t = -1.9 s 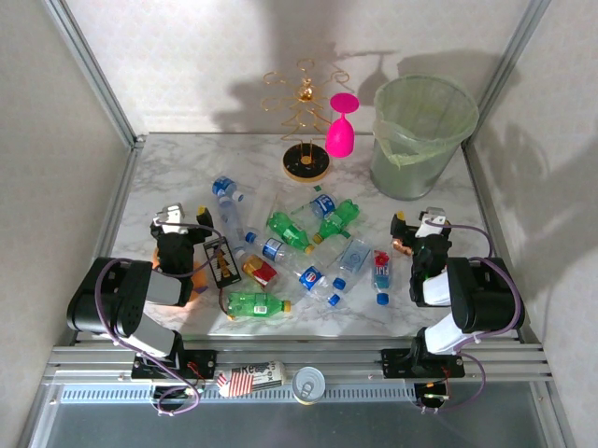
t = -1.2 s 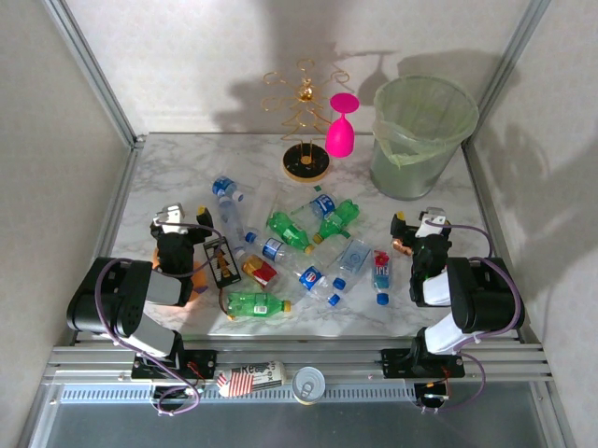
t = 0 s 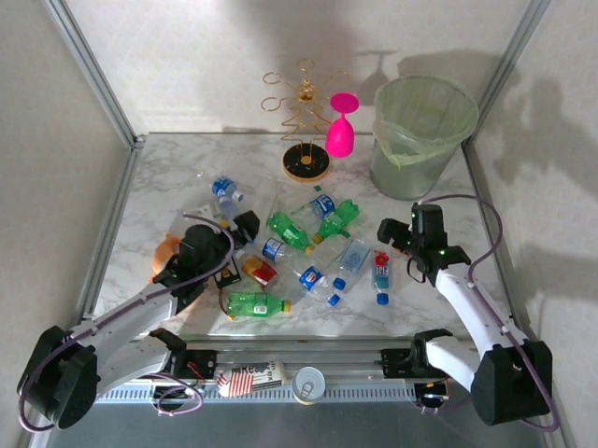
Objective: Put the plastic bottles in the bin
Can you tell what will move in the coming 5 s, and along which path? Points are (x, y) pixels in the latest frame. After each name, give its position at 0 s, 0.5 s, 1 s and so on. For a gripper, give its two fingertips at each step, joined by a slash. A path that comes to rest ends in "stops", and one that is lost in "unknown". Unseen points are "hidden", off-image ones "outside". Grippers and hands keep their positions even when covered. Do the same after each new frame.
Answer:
brown coffee bottle: (417, 252) (417, 252) (417, 250) (418, 243) (414, 245) (415, 246) (415, 245) (416, 242) (420, 245) (433, 234) (457, 175)
robot's left gripper: (227, 221)/(252, 212) (259, 217)/(285, 211) (258, 220)/(284, 215) (249, 220)/(276, 214) (246, 221)/(273, 215) (246, 221)/(273, 215) (241, 224)/(269, 218) (228, 220)/(259, 214) (227, 212)/(257, 203) (227, 207)/(256, 195) (218, 200)/(245, 184)
robot's right gripper: (387, 228)/(416, 238) (397, 234)/(428, 242) (394, 241)/(423, 246) (396, 224)/(427, 230) (388, 229)/(419, 236) (398, 220)/(427, 234) (403, 220)/(421, 248) (408, 221)/(411, 252) (407, 228)/(407, 256) (410, 234)/(412, 252) (438, 180)/(447, 196)

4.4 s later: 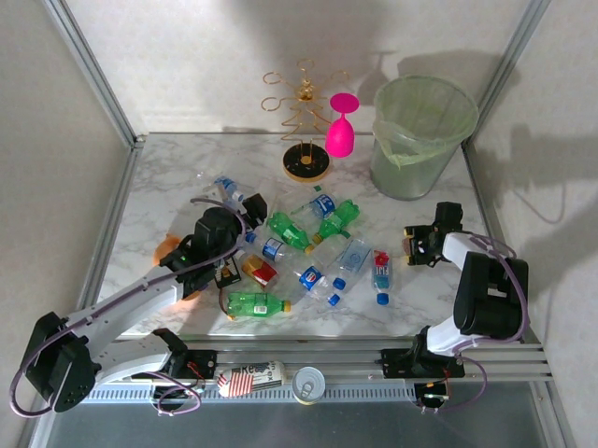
brown coffee bottle: (426, 245) (461, 189) (442, 123) (424, 77) (413, 99) hidden hidden hidden hidden hidden hidden
robot's left gripper: (227, 208)/(256, 196) (221, 203)/(249, 188) (204, 197)/(229, 179) (188, 220)/(211, 199) (186, 220)/(209, 199) (192, 220)/(214, 200) (213, 204)/(234, 186) (249, 190)/(273, 180) (280, 201)/(306, 196) (286, 213)/(313, 209) (283, 212)/(311, 208)
robot's right gripper: (407, 236)/(408, 255) (431, 197)/(439, 213) (445, 100)/(459, 114) (403, 112)/(418, 121) (398, 119)/(422, 130) (404, 100)/(433, 111) (363, 159)/(396, 167) (351, 222)/(382, 232) (365, 253)/(397, 264) (367, 271)/(398, 279) (372, 272)/(391, 277)

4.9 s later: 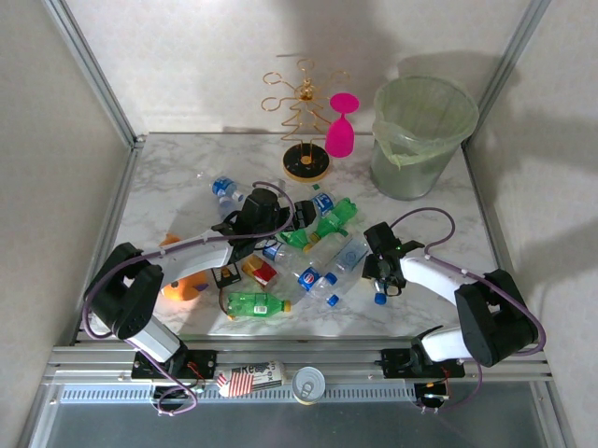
bottle with red and blue label: (380, 273) (377, 223) (375, 174) (380, 137) (398, 119) (413, 105) hidden hidden hidden hidden hidden
robot's left gripper: (284, 213)/(311, 208) (281, 210)/(308, 205) (257, 209)/(284, 200) (232, 212)/(259, 200) (208, 219)/(234, 204) (199, 223)/(225, 207) (195, 223)/(221, 206) (193, 213)/(219, 194) (200, 191)/(224, 172) (211, 191)/(234, 174) (216, 194)/(234, 180)
robot's right gripper: (371, 272)/(392, 277) (372, 262)/(387, 267) (359, 208)/(374, 211) (376, 105)/(393, 108) (409, 83)/(424, 89) (400, 105)/(418, 112) (402, 87)/(429, 98) (387, 87)/(421, 97) (341, 152)/(371, 158) (326, 171)/(355, 177) (332, 173)/(361, 180)

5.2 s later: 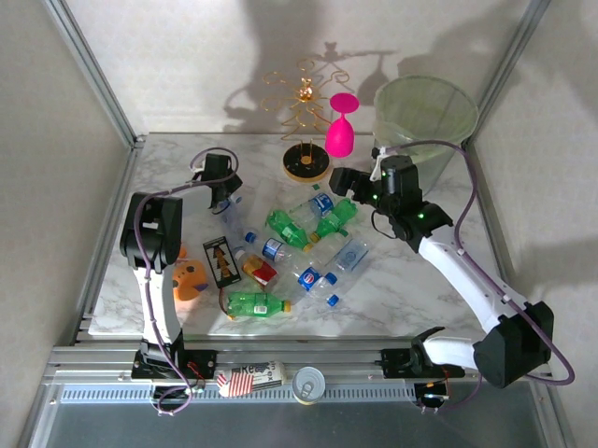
blue-label bottle with white cap: (220, 184) (218, 184) (211, 150) (247, 180) (269, 185) (286, 189) (288, 189) (306, 189) (365, 148) (424, 96) (430, 104)
robot's left gripper: (218, 192)/(232, 181) (216, 190)/(230, 179) (211, 159)/(227, 150) (245, 177)/(261, 175) (274, 194)/(291, 195) (287, 191)/(303, 194) (288, 192)/(305, 196) (277, 187)/(304, 191) (234, 203)/(261, 190) (235, 208)/(260, 194) (230, 211)/(257, 196)
robot's right gripper: (335, 175)/(365, 181) (336, 177)/(365, 183) (329, 176)/(358, 182) (299, 164)/(326, 169) (277, 161)/(299, 165) (278, 165)/(296, 169) (281, 166)/(293, 168) (293, 166)/(307, 170) (361, 127)/(376, 133) (439, 51)/(456, 60) (440, 74)/(456, 82)

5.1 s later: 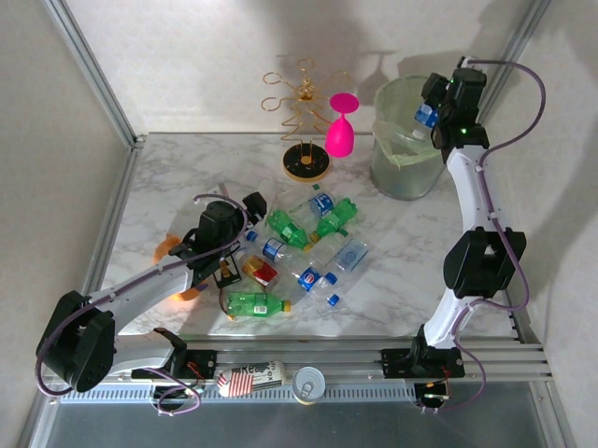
blue-label bottle with white cap: (429, 109) (423, 123) hidden hidden hidden hidden hidden hidden hidden hidden hidden
pale blue unlabelled bottle: (230, 228) (230, 228) (230, 228) (230, 228) (230, 228) (230, 228) (231, 228) (233, 227) (234, 226) (237, 222) (250, 205)
clear bottle with cream label: (261, 203) (261, 203) (261, 203) (261, 203) (261, 203) (261, 203) (264, 199) (266, 194) (262, 190) (257, 190) (256, 190)
robot's left gripper: (230, 211)/(257, 197) (230, 211)/(257, 197) (230, 211)/(257, 197) (227, 215)/(253, 199) (220, 228)/(244, 210) (222, 236)/(242, 223) (225, 233)/(244, 222) (221, 222)/(240, 213) (223, 224)/(242, 216) (224, 219)/(238, 213) (228, 194)/(241, 186)
robot's right gripper: (437, 80)/(454, 88) (426, 98)/(447, 107) (424, 89)/(452, 101) (377, 90)/(412, 97) (335, 156)/(365, 162) (329, 162)/(358, 168) (332, 160)/(361, 167) (335, 160)/(364, 167) (337, 162)/(367, 169) (336, 163)/(366, 170) (304, 183)/(331, 183)

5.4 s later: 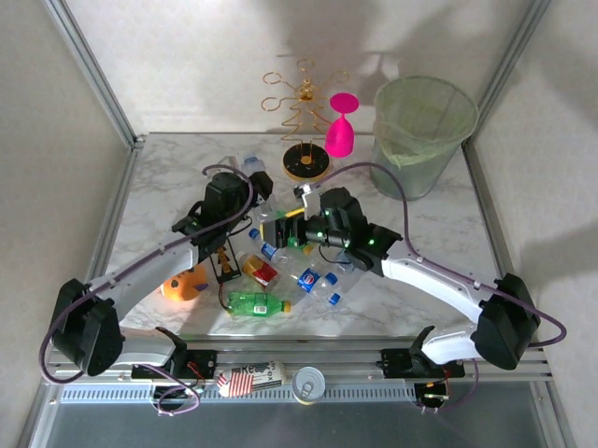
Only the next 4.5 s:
pale blue unlabelled bottle: (260, 190) (267, 207) (269, 214) (286, 200) (340, 154) (394, 107) (407, 98) (399, 115) (399, 124) (400, 126)
robot's left gripper: (254, 185)/(266, 177) (265, 210)/(275, 202) (265, 214)/(275, 207) (260, 210)/(278, 197) (236, 200)/(254, 183) (238, 215)/(262, 204) (234, 224)/(261, 218) (225, 232)/(253, 226) (225, 224)/(255, 217) (239, 205)/(270, 196)
robot's right gripper: (262, 227)/(286, 217) (265, 241)/(285, 233) (268, 243)/(278, 239) (276, 237)/(286, 233) (300, 209)/(310, 208) (381, 109)/(395, 113) (397, 114)/(412, 120) (394, 100)/(423, 113) (375, 116)/(410, 125) (332, 194)/(361, 197)

